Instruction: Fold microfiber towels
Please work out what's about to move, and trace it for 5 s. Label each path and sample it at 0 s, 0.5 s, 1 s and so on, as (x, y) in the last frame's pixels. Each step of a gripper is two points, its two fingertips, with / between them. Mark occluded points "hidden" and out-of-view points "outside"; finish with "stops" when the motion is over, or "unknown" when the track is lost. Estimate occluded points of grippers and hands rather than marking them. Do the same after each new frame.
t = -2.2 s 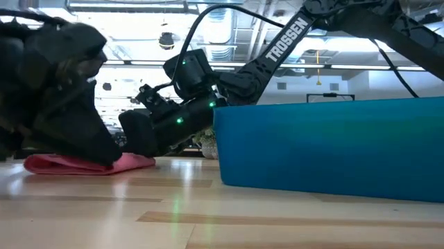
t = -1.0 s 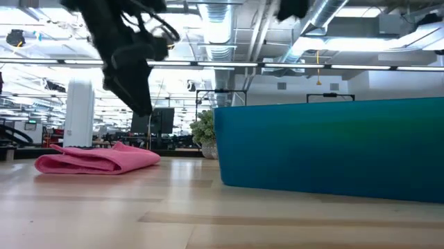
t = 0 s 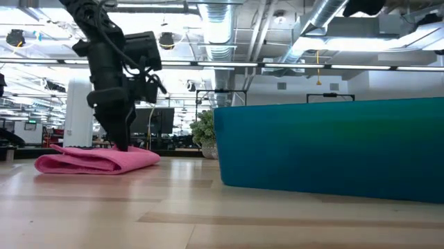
pink microfiber towel: (98, 160) (101, 160) (109, 160) (175, 135) (236, 72) (305, 59) (350, 48) (359, 42) (364, 51) (366, 70) (368, 89)
robot's left gripper: (130, 150)/(126, 149) (118, 170)/(114, 172) (124, 158)/(124, 158) (165, 109)/(165, 109) (216, 37)/(216, 37) outside (317, 20)/(317, 20) outside outside (367, 3)/(367, 3) (307, 75)/(312, 71)
robot's right gripper: (347, 18)/(346, 20) (346, 25)/(345, 27) (356, 17)/(355, 19) (371, 3)/(369, 5) (374, 1)/(372, 3) outside outside stops

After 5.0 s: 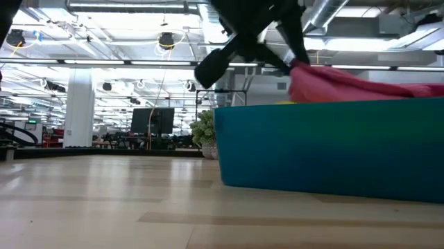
robot's left gripper: (307, 75)/(312, 71) (276, 101)/(308, 80) (229, 59)/(260, 39) (196, 14)/outside (161, 77)/(160, 61) (117, 69)/(116, 53) (120, 86)/(119, 71) stops
robot's right gripper: outside outside outside outside outside (383, 2)/(381, 5) (375, 41)/(373, 43) (375, 45)/(373, 47) stops

